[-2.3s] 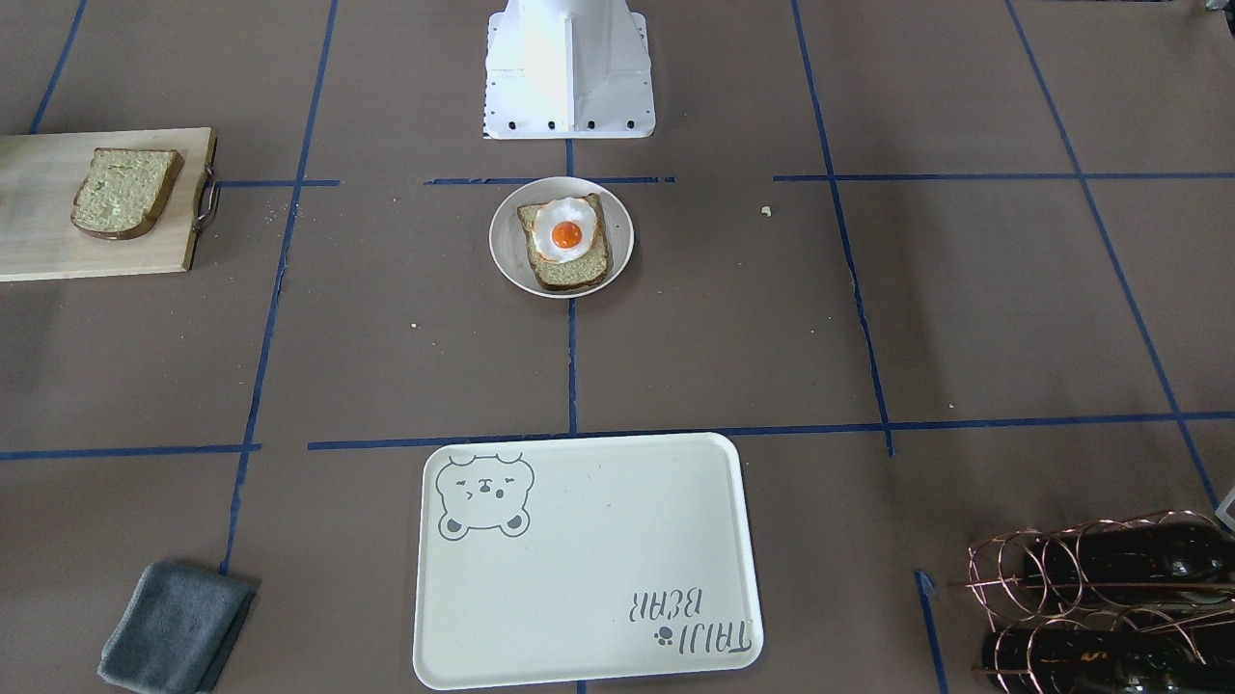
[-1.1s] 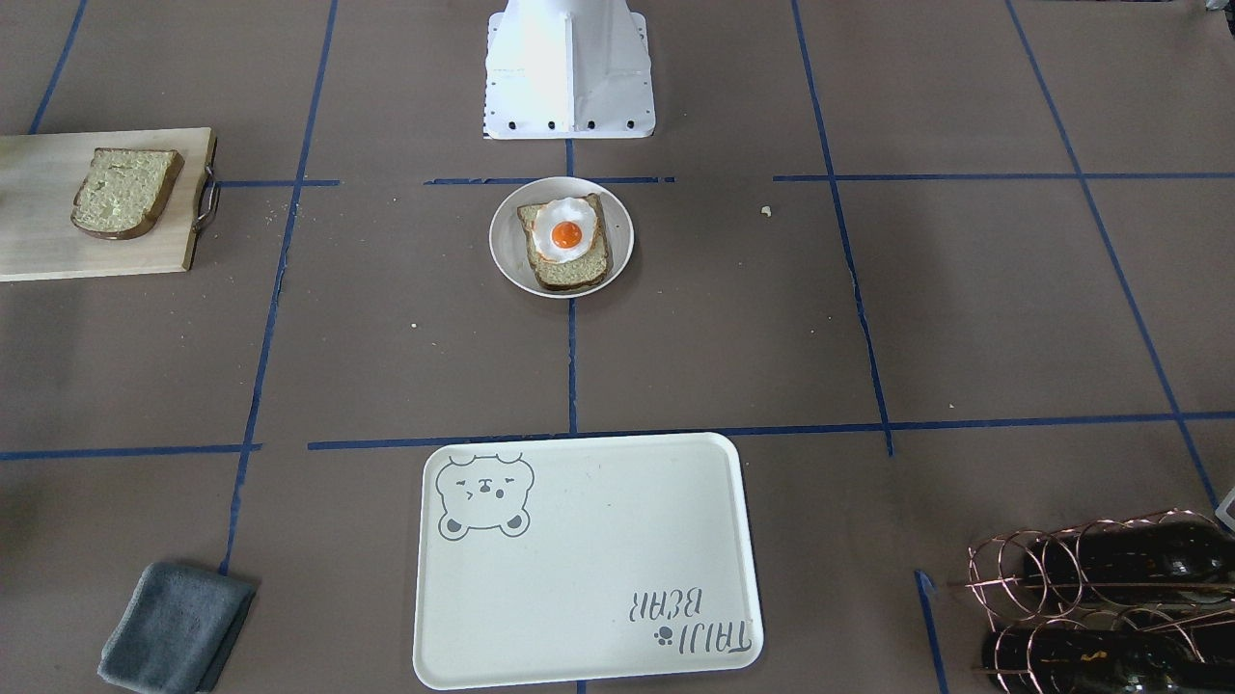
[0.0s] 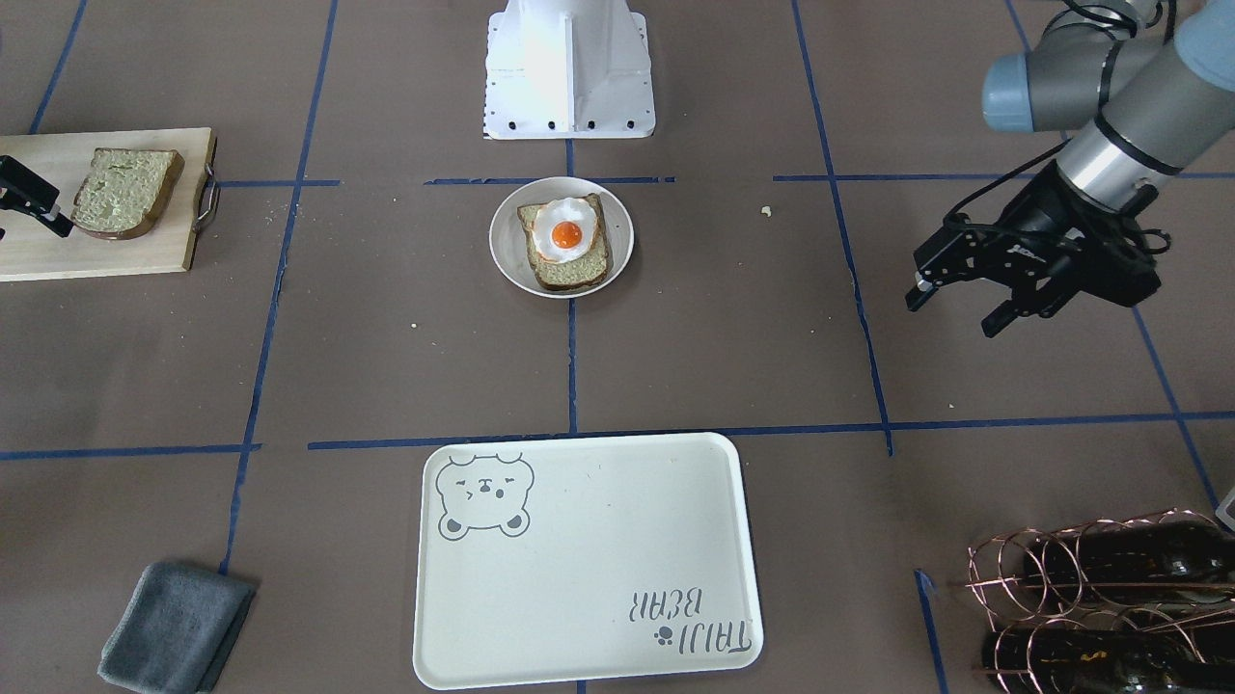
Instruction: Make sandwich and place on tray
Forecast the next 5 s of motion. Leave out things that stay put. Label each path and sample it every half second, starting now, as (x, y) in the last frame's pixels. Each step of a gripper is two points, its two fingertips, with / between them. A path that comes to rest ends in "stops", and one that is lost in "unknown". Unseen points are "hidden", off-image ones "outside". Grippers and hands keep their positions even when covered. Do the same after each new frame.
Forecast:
plain bread slice: (125, 193) (125, 193) (125, 193) (125, 193) (123, 193) (136, 188) (149, 183) (175, 184) (279, 217) (372, 235) (454, 235)
robot's left gripper: (987, 332)/(917, 307) (890, 300)/(824, 277) (864, 291)/(799, 268) (863, 290)/(797, 267) (863, 290)/(798, 267) (864, 290)/(798, 267) (864, 291)/(798, 268) stops
robot's right gripper: (68, 233)/(5, 241) (90, 198)/(32, 204) (91, 181)/(35, 186) (113, 182)/(54, 187) (114, 183)/(75, 187) (105, 186)/(91, 187) (111, 184)/(104, 185) (144, 178)/(139, 180) (215, 203)/(210, 205) (398, 233)/(393, 234) (515, 222)/(510, 224)

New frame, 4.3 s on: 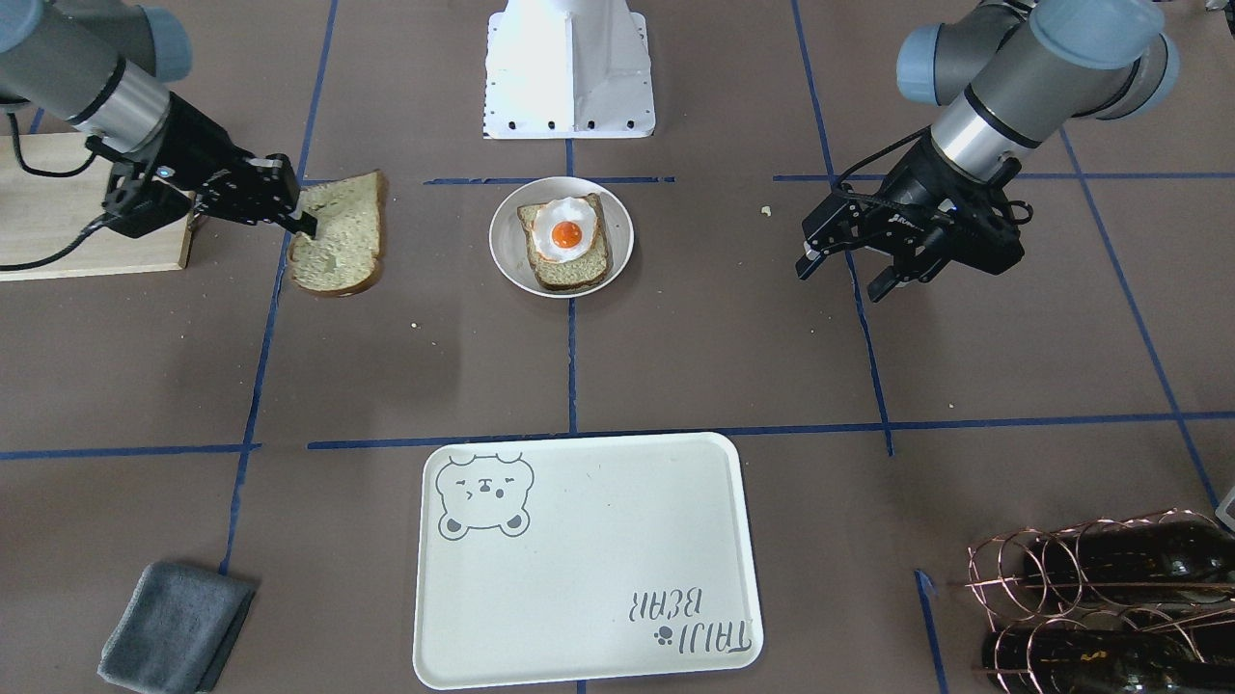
plain bread slice: (338, 235) (419, 235) (500, 235) (569, 235) (567, 237) (566, 237) (565, 237) (565, 237) (565, 237) (563, 235) (548, 218)
robot's left gripper: (868, 296)/(802, 274) (868, 297)/(802, 276) (868, 298)/(803, 276) (867, 297)/(802, 276) (821, 285)/(758, 266) (720, 250)/(663, 241) (658, 227)/(620, 224) (640, 228)/(617, 226) (634, 232)/(620, 231) (630, 231)/(619, 230) (617, 215)/(614, 215)
robot's right gripper: (312, 231)/(307, 233) (483, 223)/(477, 224) (535, 229)/(530, 231) (545, 228)/(528, 232) (534, 227)/(471, 235) (443, 266)/(371, 267) (335, 305)/(253, 313) (291, 313)/(208, 321) (272, 312)/(188, 320) (266, 314)/(182, 321) (242, 309)/(156, 319)

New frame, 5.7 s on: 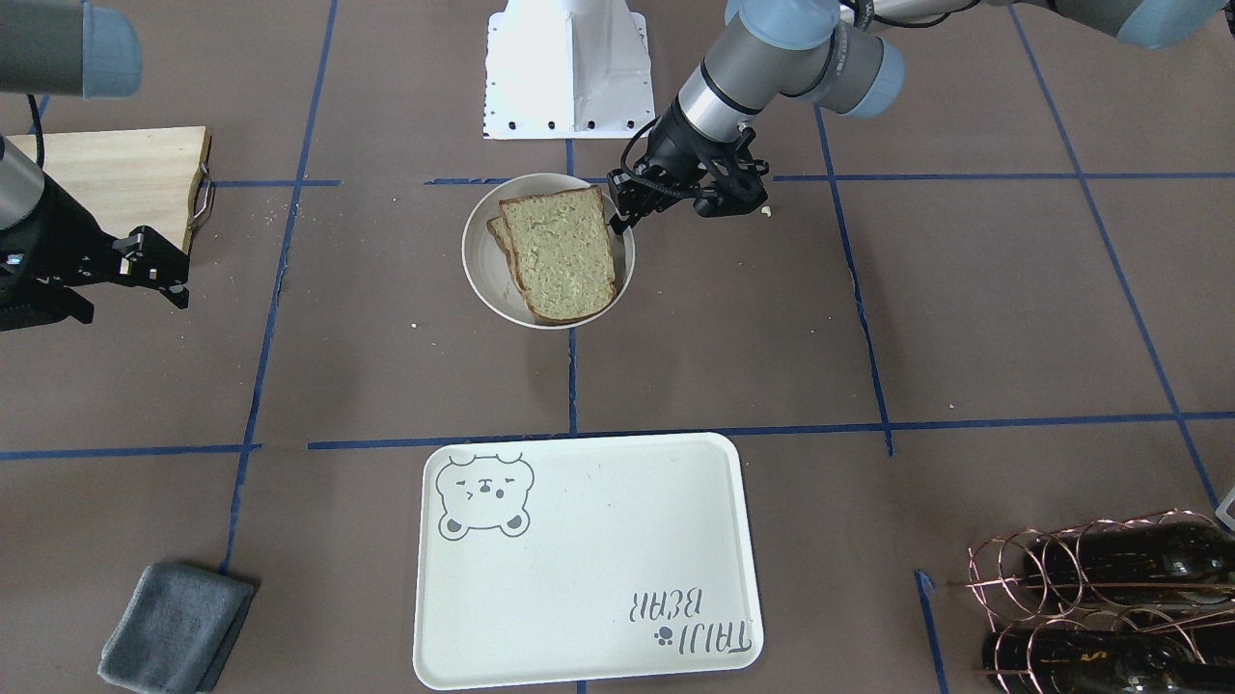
plain bread slice: (560, 254) (574, 356) (588, 458) (601, 546) (605, 551) stops
white bowl: (548, 251) (561, 355) (574, 460) (585, 550) stops
bread slice topped with egg: (552, 256) (563, 357) (575, 458) (585, 544) stops
robot's left gripper: (620, 229)/(617, 230) (628, 346)/(626, 347) (632, 442)/(630, 444) (632, 475)/(630, 478) (643, 470)/(634, 481) (697, 407)/(657, 437) (775, 354)/(718, 367) (925, 339)/(853, 335) (1176, 325)/(1081, 309) outside/(1169, 327) outside
robot's right gripper: (183, 302)/(95, 316) (81, 298)/outside outside outside outside outside outside outside outside outside outside

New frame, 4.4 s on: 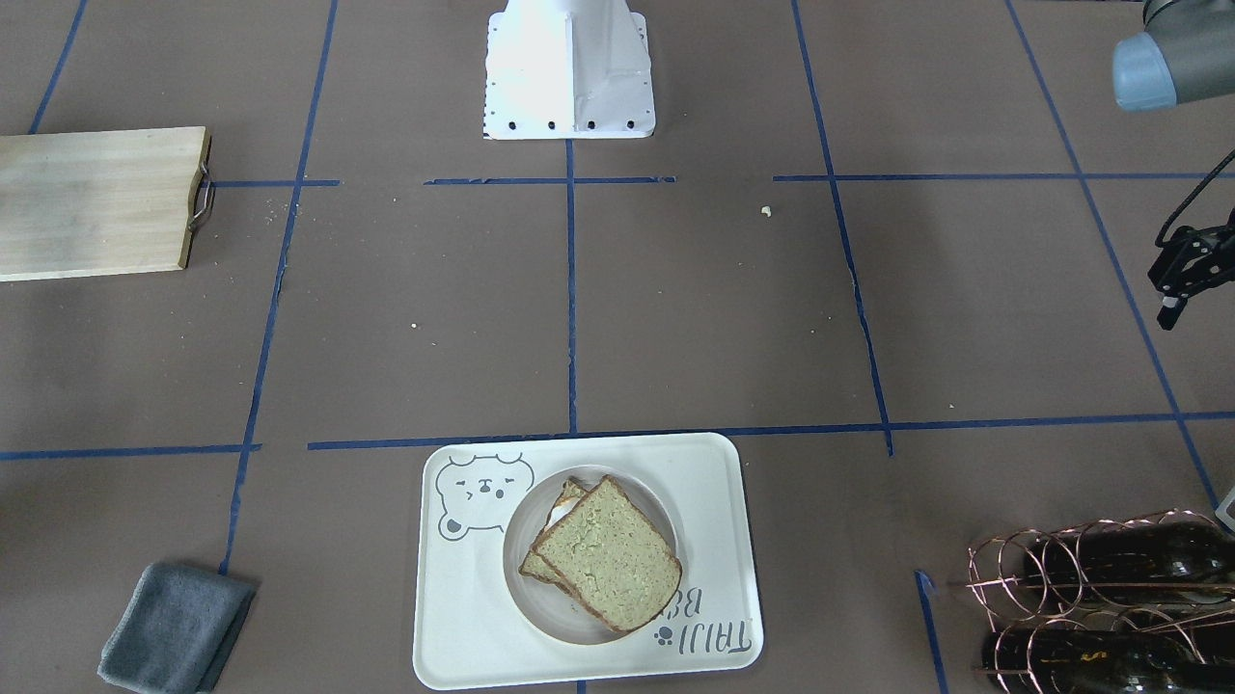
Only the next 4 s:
robot's left gripper: outside/(1166, 324) outside/(1218, 311) outside outside stops

